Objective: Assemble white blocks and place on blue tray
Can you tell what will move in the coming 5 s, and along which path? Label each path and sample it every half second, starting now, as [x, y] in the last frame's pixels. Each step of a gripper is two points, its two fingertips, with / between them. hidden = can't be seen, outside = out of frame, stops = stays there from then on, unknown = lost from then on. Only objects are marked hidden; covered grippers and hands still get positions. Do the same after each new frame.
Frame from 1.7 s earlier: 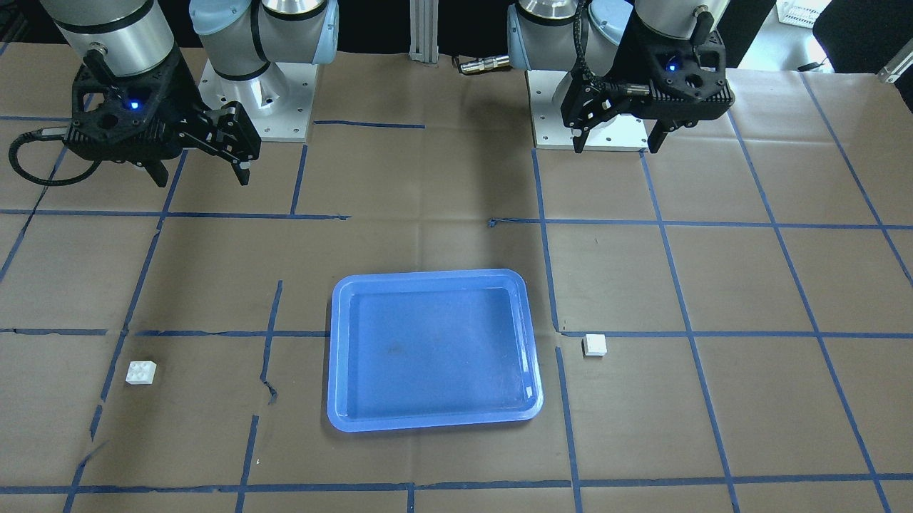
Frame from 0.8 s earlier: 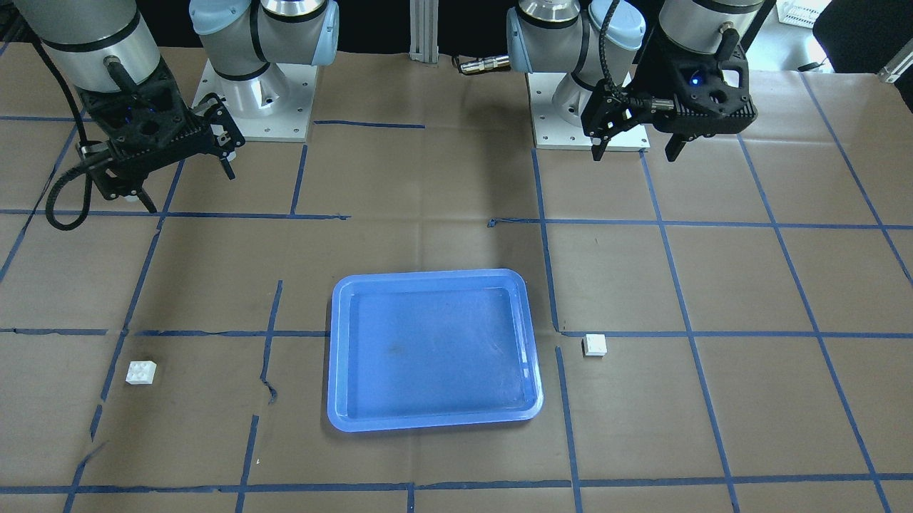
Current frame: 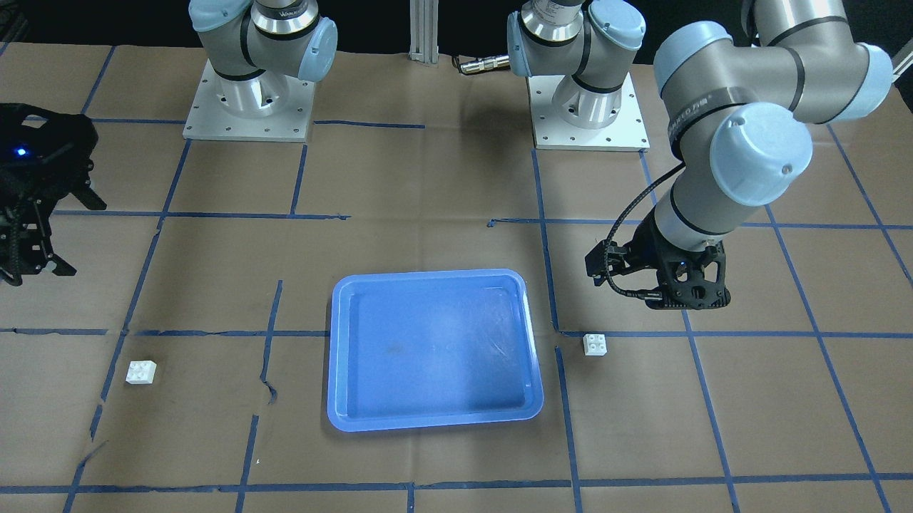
white block: [140, 372] [140, 372] [140, 372] [140, 372] [140, 372] [138, 371] [136, 371] [145, 359] [161, 339] [228, 335] [299, 333]
white block: [595, 345] [595, 345] [595, 345] [596, 346] [598, 347] [576, 342] [540, 334] [502, 329] [464, 325] [452, 328] [443, 331]
robot's left gripper: [656, 279]/[599, 280] [646, 306]/[594, 309] [627, 331]/[580, 334] [621, 341]/[574, 341] [609, 344]/[583, 342] [609, 347]/[590, 343] [566, 340]/[549, 327] [499, 334]/[491, 316] [464, 333]/[463, 314] [457, 339]/[457, 320] [443, 342]/[444, 324]
robot's right gripper: [101, 213]/[71, 272] [88, 259]/[63, 318] [109, 309]/[90, 364] [137, 338]/[121, 390] [142, 343]/[128, 394] [145, 350]/[134, 389] [143, 361]/[138, 381] [125, 350]/[118, 371] [162, 329]/[156, 350] [236, 313]/[232, 334] [307, 320]/[304, 340]

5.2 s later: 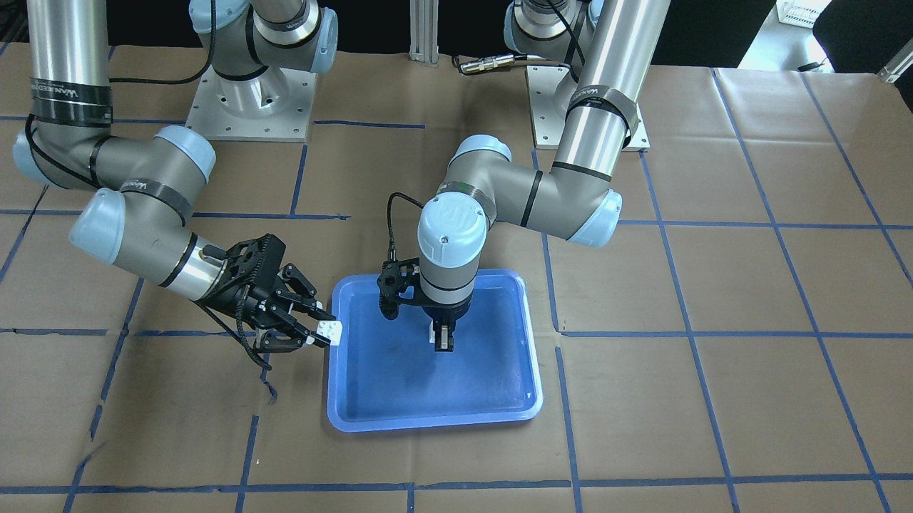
white block: [330, 332] [333, 334] [337, 336] [353, 330] [376, 321] [393, 327] [410, 333] [417, 333] stops
robot's left gripper: [442, 341]/[442, 323] [442, 338]/[441, 320] [444, 343]/[440, 312] [463, 330]/[455, 281] [507, 254]/[493, 203] [550, 208]/[527, 157] [573, 190]/[527, 151] [597, 162]/[534, 141] [608, 150]/[541, 149] [623, 161]/[557, 163] [627, 174]/[560, 176]
robot's right gripper: [330, 323]/[325, 342] [343, 327]/[337, 346] [343, 327]/[337, 347] [347, 323]/[341, 342] [379, 313]/[376, 331] [402, 318]/[401, 336] [412, 325]/[412, 343] [420, 326]/[420, 344] stops

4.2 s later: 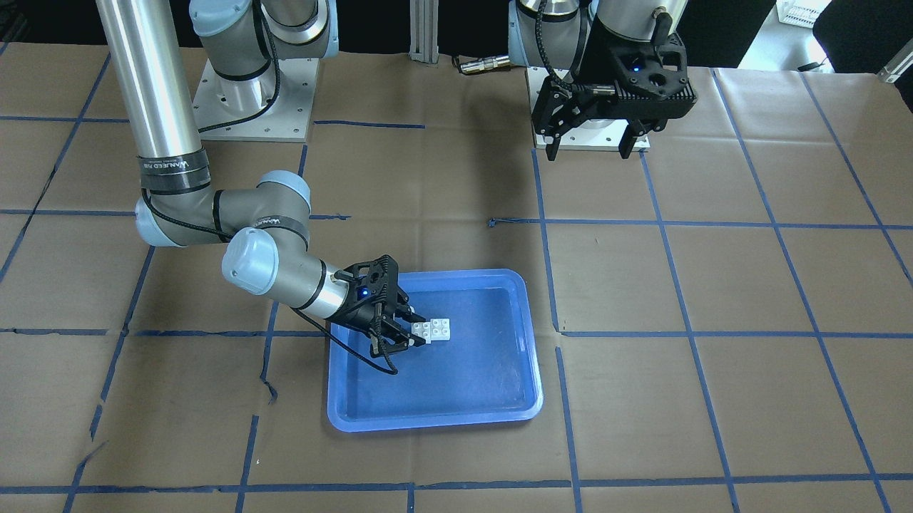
robot's left gripper: [617, 155]/[551, 156] [626, 166]/[559, 168] [628, 179]/[560, 181] [632, 186]/[563, 188] stops
robot's right gripper: [423, 324]/[422, 342] [423, 323]/[422, 341] [422, 323]/[422, 340] [422, 322]/[422, 340] [422, 321]/[422, 341] [422, 319]/[422, 343] [422, 316]/[421, 346] [410, 310]/[404, 359] [383, 295]/[367, 350] [332, 269]/[295, 323] [279, 234]/[216, 268]

